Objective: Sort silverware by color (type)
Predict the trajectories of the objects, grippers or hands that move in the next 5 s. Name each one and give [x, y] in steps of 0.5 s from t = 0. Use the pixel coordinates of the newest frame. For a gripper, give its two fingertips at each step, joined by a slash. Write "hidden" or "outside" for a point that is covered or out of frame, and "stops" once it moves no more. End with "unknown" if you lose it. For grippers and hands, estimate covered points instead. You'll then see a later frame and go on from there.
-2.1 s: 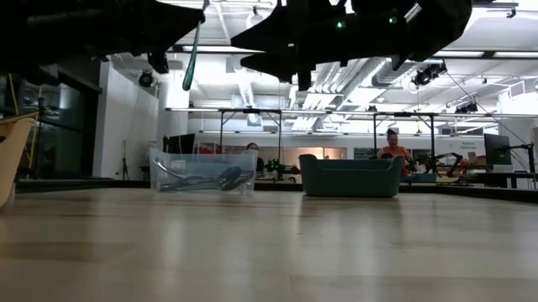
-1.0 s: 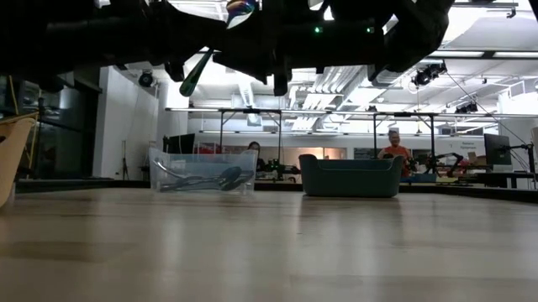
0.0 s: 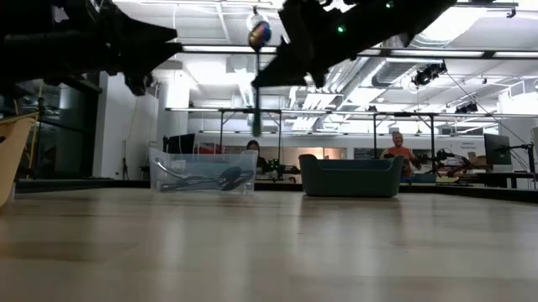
iridescent spoon: [258, 74] [292, 64] [310, 46] [309, 44] [309, 44] [309, 44] [309, 44] [309, 42] [309, 39] [306, 29] [303, 15]
robot's right gripper: [250, 81]/[250, 81] [300, 62]/[300, 62] [304, 49]/[304, 49] [304, 48]/[304, 48] [304, 48]/[304, 48] [304, 48]/[304, 48] [304, 47]/[304, 47] [304, 46]/[304, 46] [303, 42]/[303, 42] [303, 41]/[303, 41] [299, 18]/[299, 18]

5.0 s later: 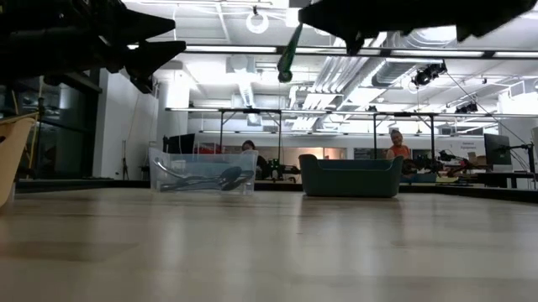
robot's left gripper: [185, 44]/[176, 26] [186, 49]/[176, 30] [185, 47]/[176, 28] [185, 47]/[176, 30] [186, 48]/[176, 31] [186, 47]/[176, 29] [183, 29]/[177, 15] [184, 39]/[184, 39] [158, 57]/[158, 57] [149, 61]/[149, 61] [149, 62]/[149, 62]
robot's right gripper: [299, 18]/[299, 18] outside outside outside outside outside [451, 32]/[448, 50] [421, 51]/[421, 52] [387, 61]/[387, 61] [368, 79]/[368, 79] [391, 94]/[391, 94]

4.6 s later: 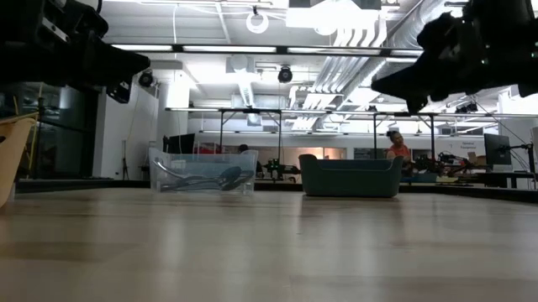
robot's left gripper: [149, 62]/[149, 62] [149, 62]/[149, 62] [146, 49]/[146, 49] [130, 9]/[129, 9] [126, 10]/[125, 9] [132, 59]/[132, 58] stops
robot's right gripper: [370, 85]/[370, 85] [392, 94]/[392, 94] [393, 119]/[393, 119] [406, 125]/[406, 125] [410, 91]/[410, 91] [417, 61]/[417, 61] [418, 63]/[418, 63] stops

